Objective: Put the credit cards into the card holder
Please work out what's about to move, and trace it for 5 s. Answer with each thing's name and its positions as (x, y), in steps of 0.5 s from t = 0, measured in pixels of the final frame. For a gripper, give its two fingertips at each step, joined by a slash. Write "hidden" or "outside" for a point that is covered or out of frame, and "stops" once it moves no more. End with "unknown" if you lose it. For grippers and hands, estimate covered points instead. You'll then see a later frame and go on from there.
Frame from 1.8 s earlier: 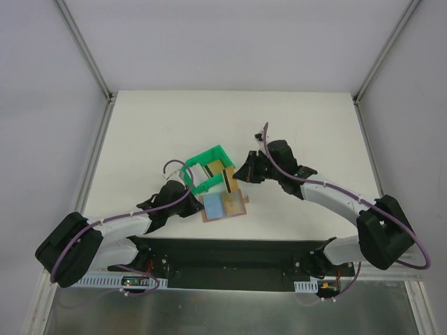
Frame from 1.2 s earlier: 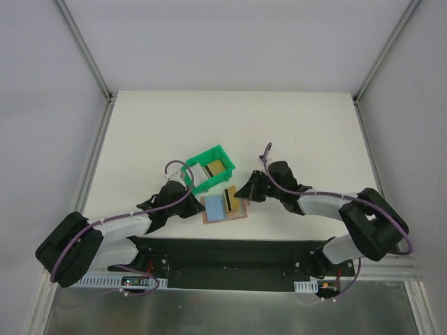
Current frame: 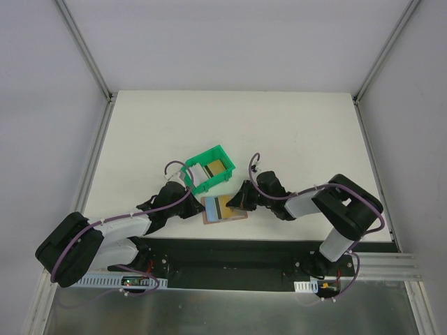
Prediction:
green plastic bin: (208, 170) (208, 170) (208, 170) (208, 170) (208, 170) (208, 169) (211, 169) (217, 166) (224, 164) stops
gold card with black stripe: (224, 207) (220, 208) (218, 209) stops
gold card with black stripe: (215, 168) (215, 168) (215, 168) (215, 168) (215, 168) (215, 168) (218, 167) (224, 165) (232, 164) stops
robot's right gripper: (226, 205)/(226, 205) (224, 203)/(228, 204) (220, 206)/(222, 207) (218, 200)/(227, 199) (224, 160)/(239, 157) (223, 160)/(238, 157) (229, 160)/(244, 155) (238, 159)/(253, 155) (247, 159)/(263, 155) (233, 151)/(249, 147) (217, 160)/(233, 157)

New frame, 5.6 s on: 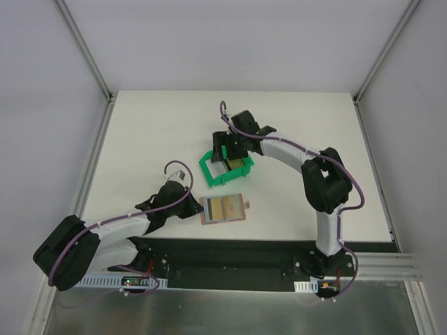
brown card holder: (223, 209) (222, 209) (221, 209) (226, 207) (230, 206) (234, 207) (233, 208) (226, 211) (220, 213) (222, 209) (223, 207)
robot's left gripper: (202, 208)/(203, 208) (202, 208)/(202, 208) (201, 208)/(201, 207) (206, 203)/(206, 203) (217, 202)/(218, 202) (217, 201)/(217, 201) (226, 197)/(226, 197) (198, 211)/(199, 211) (199, 210)/(199, 210) (201, 208)/(201, 208) (202, 206)/(203, 206)
robot's right gripper: (213, 161)/(229, 158) (222, 166)/(230, 165) (223, 204)/(224, 204) (221, 207)/(221, 207) (240, 189)/(243, 189) (237, 208)/(238, 208) (244, 204)/(244, 204) (247, 190)/(249, 190) (227, 200)/(228, 200) (214, 169)/(225, 167) (215, 163)/(230, 161)

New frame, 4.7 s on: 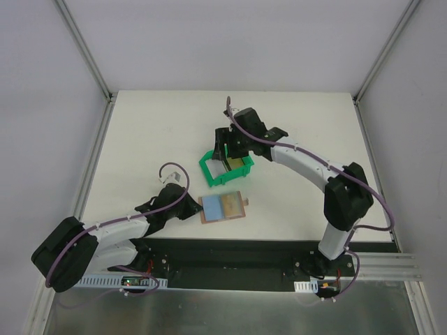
gold card with black stripe: (234, 163) (234, 163) (234, 164) (232, 164) (230, 163) (227, 162) (227, 157) hidden hidden hidden (238, 195)
robot's right gripper: (214, 158)/(228, 155) (214, 165)/(228, 163) (212, 168)/(226, 166) (215, 166)/(222, 165) (215, 165)/(220, 164) (220, 163)/(221, 163) (224, 157)/(224, 157) (227, 153)/(227, 153) (244, 151)/(244, 151) (254, 158)/(254, 158) (239, 203)/(239, 203)

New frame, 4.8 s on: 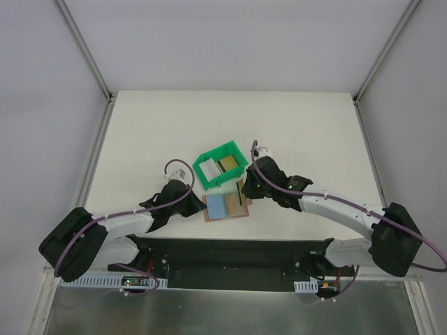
gold card with black stripe: (241, 192) (232, 202) (232, 203) (230, 204) (227, 204) (225, 205) (224, 205) (220, 206) stops
robot's right gripper: (243, 190)/(243, 190) (232, 199)/(232, 199) (232, 201)/(232, 201) (231, 202)/(231, 202) (227, 202)/(227, 202) (225, 202)/(227, 203) (229, 200)/(234, 201) (223, 204)/(225, 204) (221, 204)/(224, 205) stops

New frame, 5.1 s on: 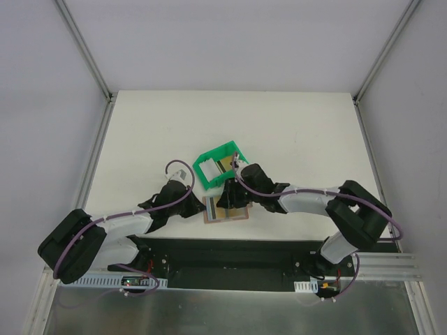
brown card holder: (226, 209) (221, 214) (216, 221) (215, 223) (215, 223) (215, 223) (215, 223) (216, 219) (219, 216) stops
gold card with black stripe: (217, 208) (213, 214) (208, 222) (207, 223) (206, 223) (207, 222) (208, 222) (209, 218) (211, 214) hidden hidden
robot's left gripper: (206, 207)/(206, 207) (201, 212)/(201, 212) (195, 219)/(196, 219) (194, 220)/(195, 220) (194, 221)/(194, 221) (195, 219)/(195, 219) (196, 218)/(196, 218) (197, 215)/(198, 215) (207, 206)/(208, 206) (216, 212)/(223, 212) (220, 220)/(229, 220)
robot's right gripper: (217, 204)/(223, 203) (229, 198)/(239, 197) (249, 212)/(263, 213) (247, 210)/(261, 212) (246, 214)/(262, 216) (231, 218)/(246, 217) (239, 222)/(247, 222) (241, 220)/(241, 220) (235, 217)/(235, 217) stops

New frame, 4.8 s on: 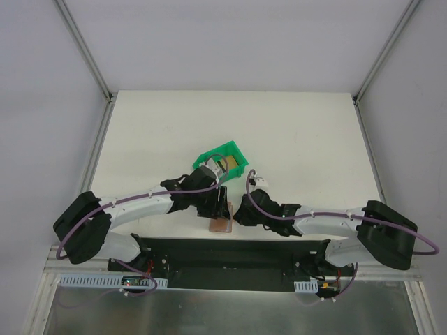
robot's left gripper: (219, 217)/(230, 218) (220, 224)/(223, 224) (220, 223)/(223, 223) (217, 222)/(222, 222) (207, 216)/(218, 217) (208, 217)/(219, 218) (210, 216)/(219, 217) stops
robot's right gripper: (234, 217)/(235, 217) (236, 216)/(237, 216) (229, 215)/(230, 215) (222, 215)/(231, 215) (233, 210)/(239, 210) (241, 214)/(243, 214) (236, 217)/(238, 217) (230, 216)/(232, 216) (230, 214)/(234, 214) (228, 216)/(231, 215) (226, 219)/(228, 218)

